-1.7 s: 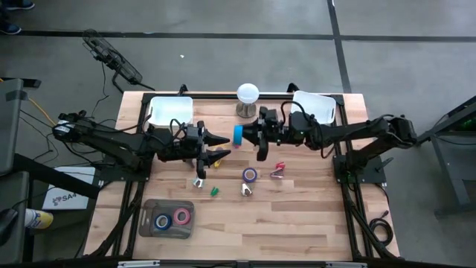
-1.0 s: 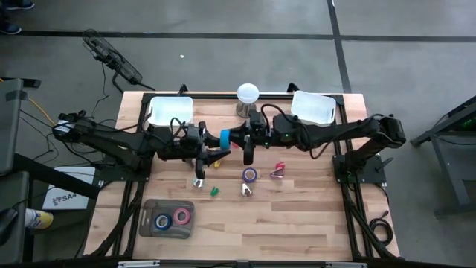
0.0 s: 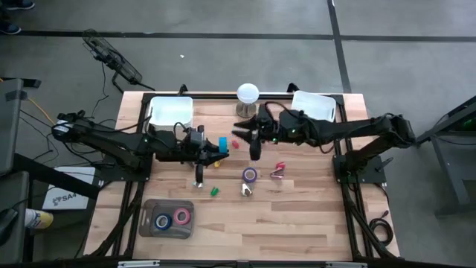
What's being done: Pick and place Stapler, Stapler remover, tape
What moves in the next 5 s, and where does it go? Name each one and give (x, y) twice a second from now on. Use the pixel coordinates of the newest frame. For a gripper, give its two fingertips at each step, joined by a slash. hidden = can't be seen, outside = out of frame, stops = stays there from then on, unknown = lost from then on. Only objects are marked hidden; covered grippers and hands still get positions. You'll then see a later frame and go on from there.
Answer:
light blue tape roll: (223, 145) (203, 170) (182, 195) (164, 211) hidden hidden hidden (161, 222) stops
robot's left gripper: (229, 152)/(229, 154) (209, 176)/(209, 178) (180, 204)/(180, 206) (161, 218)/(161, 220) (158, 227)/(158, 229) (161, 227)/(161, 229) (163, 225)/(163, 231) (161, 222)/(161, 228) (159, 223)/(161, 232) (164, 214)/(167, 225) (175, 197)/(179, 208)
robot's right gripper: (233, 131)/(235, 125) (245, 130)/(248, 123) (245, 130)/(248, 124) (247, 131)/(249, 126) (247, 130)/(250, 124) (248, 130)/(251, 124) (248, 131)/(251, 126) (249, 132)/(252, 127) (249, 136)/(252, 130) (251, 143)/(253, 136) (248, 148)/(251, 142)

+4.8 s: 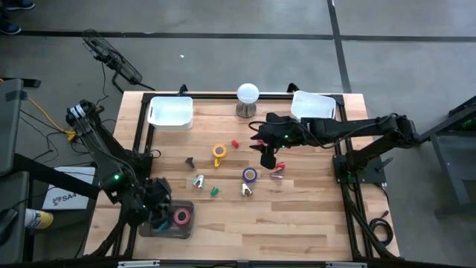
purple tape roll: (250, 175) (250, 175) (250, 175) (250, 175) (250, 175) hidden hidden hidden (231, 156) (228, 153) (224, 148)
robot's left gripper: (171, 202)/(175, 213) (178, 192)/(182, 202) (179, 191)/(183, 202) (179, 191)/(183, 202) (179, 191)/(183, 202) (179, 191)/(183, 202) (180, 189)/(185, 199) (201, 177)/(204, 188) (218, 163)/(220, 176) (224, 154)/(224, 167) (224, 153)/(224, 166)
robot's right gripper: (250, 147)/(251, 140) (246, 154)/(250, 150) (241, 159)/(245, 155) (252, 165)/(255, 160) (254, 173)/(261, 166) (257, 174)/(263, 168) (257, 172)/(258, 171) (235, 161)/(235, 160) (231, 148)/(232, 146) (227, 144)/(227, 142) (222, 145)/(222, 144)

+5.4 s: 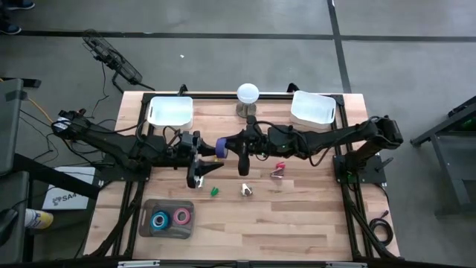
purple tape roll: (221, 148) (221, 150) (219, 153) (203, 181) (191, 201) (184, 214) hidden hidden (182, 222) stops
robot's left gripper: (224, 154)/(224, 165) (224, 159)/(224, 161) (223, 160)/(223, 162) (202, 189)/(202, 191) (183, 212)/(183, 214) (179, 219)/(179, 221) (180, 219)/(180, 221) (183, 220)/(184, 225) (177, 227)/(179, 235) (186, 214)/(188, 221) (192, 200)/(195, 206)
robot's right gripper: (221, 141)/(221, 139) (221, 142)/(221, 140) (226, 144)/(229, 133) (237, 139)/(241, 128) (238, 140)/(242, 129) (238, 140)/(242, 130) (238, 140)/(242, 130) (238, 141)/(242, 130) (241, 143)/(245, 132) (243, 144)/(247, 134) (268, 151)/(271, 141)

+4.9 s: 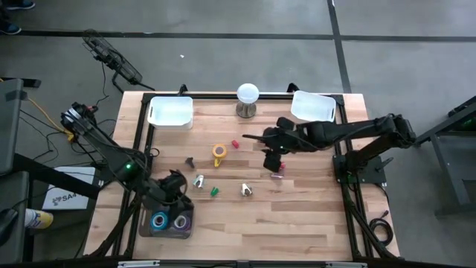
robot's left gripper: (191, 202)/(194, 208) (195, 194)/(197, 200) (195, 194)/(197, 200) (195, 193)/(198, 200) (195, 194)/(197, 201) (195, 195)/(197, 201) (195, 195)/(197, 201) (196, 194)/(198, 200) (197, 191)/(200, 196) (198, 187)/(201, 192) (198, 186)/(201, 192)
robot's right gripper: (263, 150)/(266, 140) (274, 166)/(272, 156) (277, 179)/(274, 166) (276, 181)/(273, 169) (278, 181)/(276, 170) (280, 178)/(279, 172) (277, 170)/(277, 166) (291, 140)/(292, 136) (301, 121)/(303, 118) (304, 110)/(307, 107) (301, 112)/(305, 110)

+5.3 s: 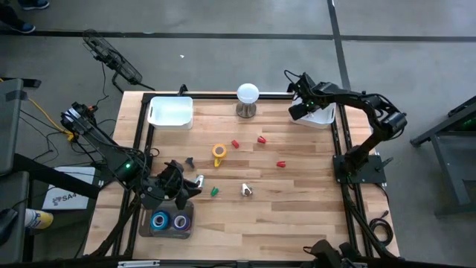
robot's right gripper: (303, 112)/(308, 109) (301, 108)/(309, 104) (289, 123)/(292, 116) (289, 159)/(289, 150) (286, 170)/(285, 160) (285, 171)/(284, 158) (284, 170)/(283, 158) (284, 168)/(283, 160) (284, 166)/(283, 162) stops

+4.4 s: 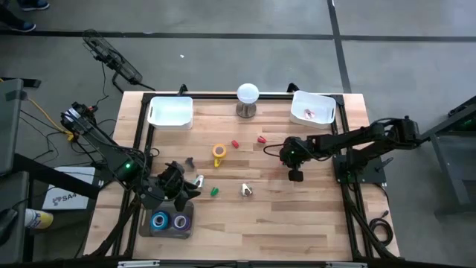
robot's left gripper: (197, 188)/(201, 193) (199, 183)/(202, 189) (199, 184)/(202, 189) (213, 199)/(212, 208) (220, 210)/(214, 218) (234, 222)/(226, 225) (244, 235)/(236, 235) (245, 240)/(237, 240) (246, 246)/(239, 246) stops
robot's right gripper: (283, 164)/(283, 164) (283, 165)/(283, 164) (282, 167)/(282, 165) (283, 169)/(284, 165) (286, 177)/(287, 174) (287, 182)/(288, 179) (286, 184)/(288, 179) stops

